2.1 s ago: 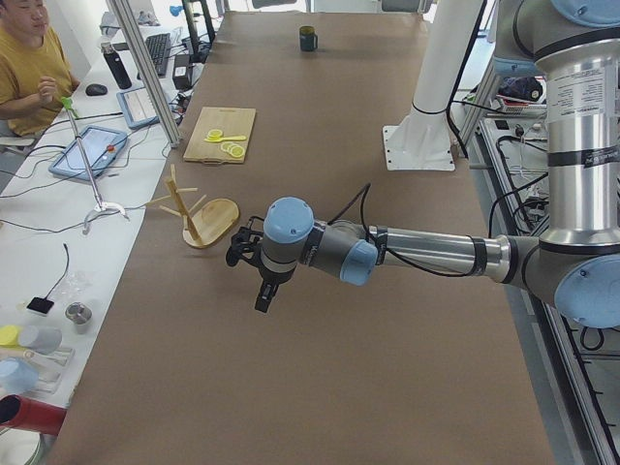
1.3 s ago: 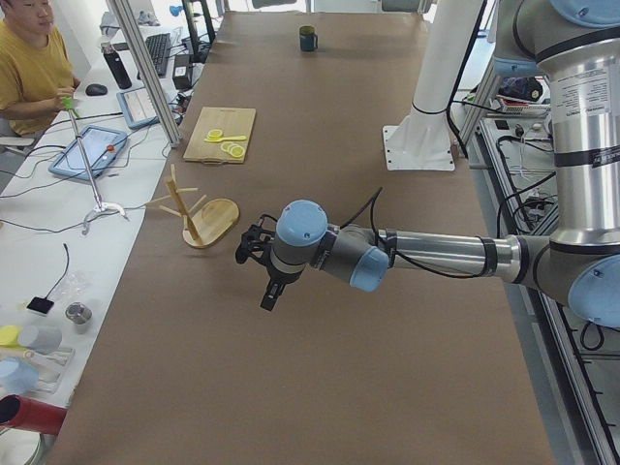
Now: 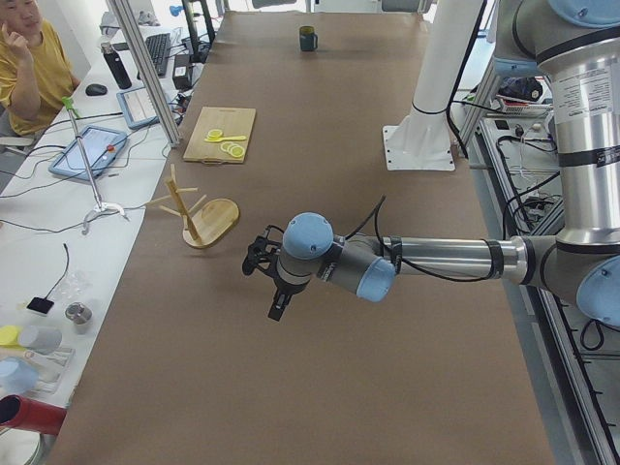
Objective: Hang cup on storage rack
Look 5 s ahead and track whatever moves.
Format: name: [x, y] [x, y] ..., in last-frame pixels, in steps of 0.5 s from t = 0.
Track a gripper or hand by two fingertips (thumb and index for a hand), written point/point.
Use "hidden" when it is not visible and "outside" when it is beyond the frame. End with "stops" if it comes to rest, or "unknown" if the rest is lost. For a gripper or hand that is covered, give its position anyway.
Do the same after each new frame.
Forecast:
dark blue mug with yellow interior: [308, 39] [308, 39] [308, 39] [308, 39] [307, 40] [303, 46] [298, 56] [307, 90] [313, 108] [319, 119] [323, 127]
hand on the left: [13, 34]/[4, 24] [14, 32]/[9, 22] [15, 30]/[12, 20] [16, 29]/[10, 17] [16, 30]/[12, 21] [28, 39]/[33, 32] [39, 47]/[52, 43] [18, 35]/[14, 30] [15, 30]/[11, 25] [24, 30]/[23, 24] [31, 32]/[32, 24]
robot's right gripper: [317, 5]/outside [308, 15]/[302, 7] [304, 25]/[297, 18] [305, 31]/[298, 25] [304, 33]/[301, 31] [295, 31]/[295, 31] [295, 49]/[295, 48] [305, 86]/[305, 86] [318, 112]/[318, 111] [323, 124]/[323, 124] [326, 127]/[326, 127]

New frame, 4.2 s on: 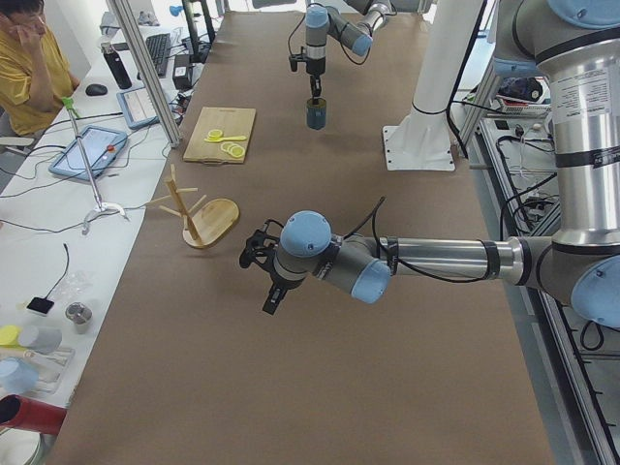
dark blue mug with yellow interior: [316, 113] [321, 122] [325, 131] [329, 139] stops
hand on the left: [19, 29]/[18, 23] [27, 31]/[27, 24] [35, 33]/[36, 25] [40, 35]/[41, 25] [35, 33]/[34, 24] [31, 32]/[27, 24] [36, 33]/[34, 24] [46, 35]/[48, 26] [48, 38]/[51, 30] [52, 48]/[56, 43] [64, 76]/[69, 78]
hand on the right: [36, 26]/[38, 16] outside outside outside outside [41, 24]/[41, 15] outside outside outside [55, 39]/[58, 34] outside
robot's left gripper: [272, 302]/[288, 272] [272, 302]/[289, 272] [272, 299]/[289, 270] [278, 279]/[297, 252] [272, 217]/[295, 197] [282, 167]/[307, 154] [305, 143]/[329, 135] [324, 139]/[346, 132] [324, 144]/[344, 138] stops
robot's right gripper: [320, 119]/[319, 118] [326, 126]/[325, 126] [327, 128]/[325, 125] [324, 114]/[317, 105] [309, 79]/[302, 69] [302, 63]/[295, 53] [298, 55]/[290, 44] [294, 51]/[287, 40] stops

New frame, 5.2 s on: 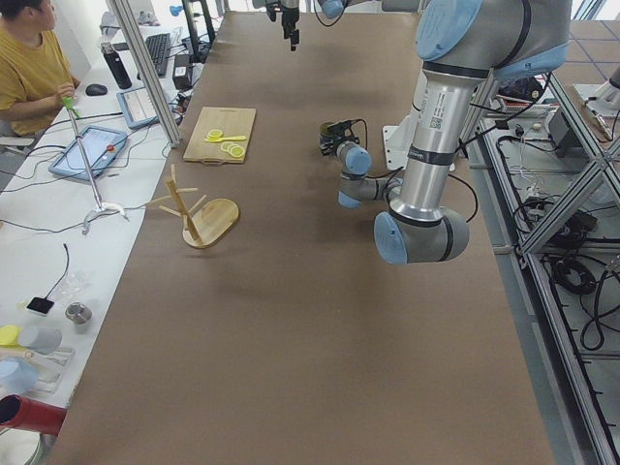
dark blue mug with yellow interior: [329, 139] [329, 139] [329, 138] [328, 134] [318, 129] [294, 124] [271, 119] [249, 120] [225, 126] [199, 133] [177, 141]
robot's left gripper: [325, 144]/[343, 138] [326, 146]/[342, 141] [329, 146]/[342, 142] [334, 143]/[339, 142] [325, 137]/[330, 134] [298, 136]/[302, 132] [283, 127]/[285, 122] [265, 122]/[265, 116] [239, 132]/[237, 127] [209, 133]/[206, 129] [189, 143]/[184, 140]

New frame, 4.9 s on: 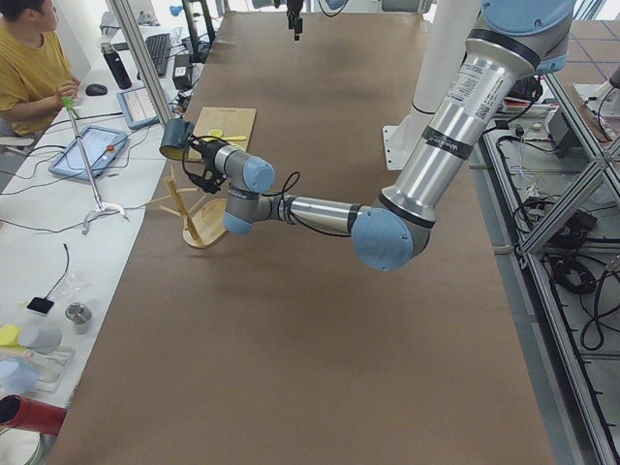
dark blue mug with yellow interior: [177, 139] [178, 147] [179, 154] [179, 161] [179, 165] [179, 168] [179, 172] [179, 173] stops
hand on the left: [71, 84]/[77, 88] [71, 84]/[77, 88] [71, 84]/[77, 88] [71, 84]/[77, 88] [71, 84]/[77, 88] [71, 84]/[77, 88] [71, 84]/[77, 88] [67, 85]/[74, 88] [62, 86]/[70, 88] [63, 92]/[71, 94] [65, 98]/[72, 99]
robot's left gripper: [192, 141]/[187, 137] [185, 148]/[180, 145] [188, 154]/[182, 151] [192, 167]/[187, 165] [194, 173]/[189, 170] [195, 173]/[190, 171] [208, 175]/[185, 165] [225, 169]/[207, 150] [220, 188]/[218, 158] [192, 239]/[206, 209] [198, 285]/[213, 257]
robot's right gripper: [297, 41]/[291, 30] [298, 40]/[292, 30] [298, 40]/[293, 29] [298, 40]/[293, 29] [299, 39]/[293, 28] [300, 39]/[294, 28] [300, 39]/[294, 28] [300, 36]/[294, 26] [298, 27]/[292, 16] [296, 10]/outside outside

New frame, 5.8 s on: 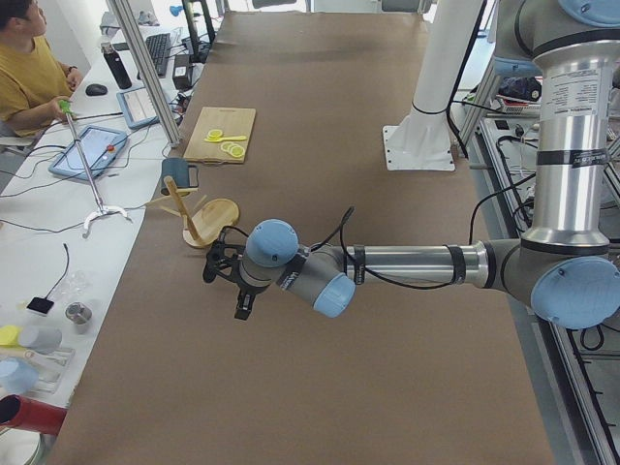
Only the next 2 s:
plastic drink cup: [109, 25] [109, 25] [109, 24] [109, 23] [81, 45]
hand on the right: [72, 81]/[74, 89] [82, 64]/[88, 69] [93, 46]/[102, 49] [104, 29]/[116, 29] [78, 52]/[91, 49]
robot's left gripper: [241, 309]/[251, 275] [274, 325]/[283, 291] [283, 327]/[292, 293] [286, 321]/[295, 288] [289, 323]/[298, 290]

